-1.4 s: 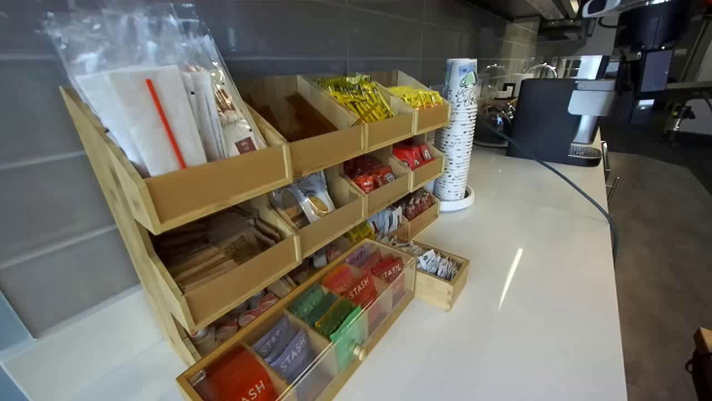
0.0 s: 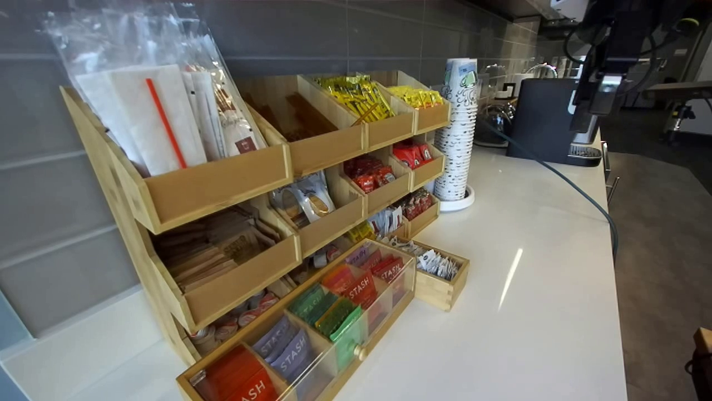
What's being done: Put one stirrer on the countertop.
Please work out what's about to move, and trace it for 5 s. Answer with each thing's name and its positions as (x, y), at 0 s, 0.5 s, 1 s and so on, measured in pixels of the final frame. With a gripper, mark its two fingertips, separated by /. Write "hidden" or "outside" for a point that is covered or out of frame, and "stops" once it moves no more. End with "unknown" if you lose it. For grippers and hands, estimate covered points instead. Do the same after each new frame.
gripper: (580, 133)/(597, 118) (532, 120)/(525, 93) (531, 121)/(524, 94) (475, 128)/(457, 86) (421, 119)/(396, 76) (398, 114)/(377, 83) (393, 118)/(370, 86) (378, 114)/(365, 97) (368, 108)/(367, 107) (366, 105)/(365, 103) (371, 77)/(370, 76)

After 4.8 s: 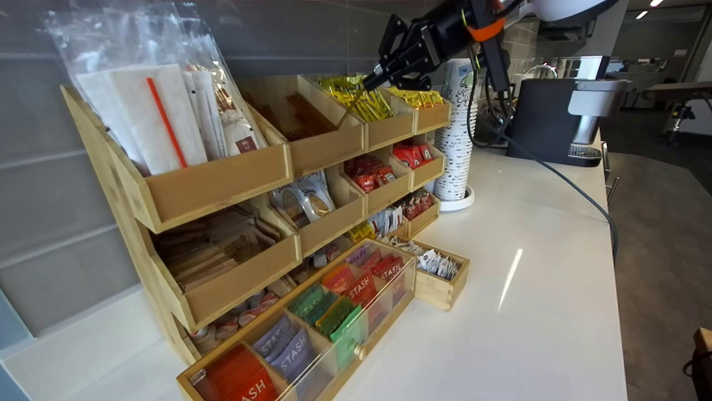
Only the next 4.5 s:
thin brown stirrer: (352, 106) (370, 109) (389, 113) (417, 141) (456, 226) (479, 296) (492, 331) (496, 350) (492, 360) (492, 360)
gripper: (367, 90)/(366, 88) (378, 61)/(378, 59) (398, 68)/(397, 66) (432, 106)/(432, 104) (454, 180)/(453, 179) (474, 246)/(473, 245) (488, 276)/(487, 275) (495, 289)/(492, 288) (511, 295)/(482, 288) (520, 270)/(473, 260)

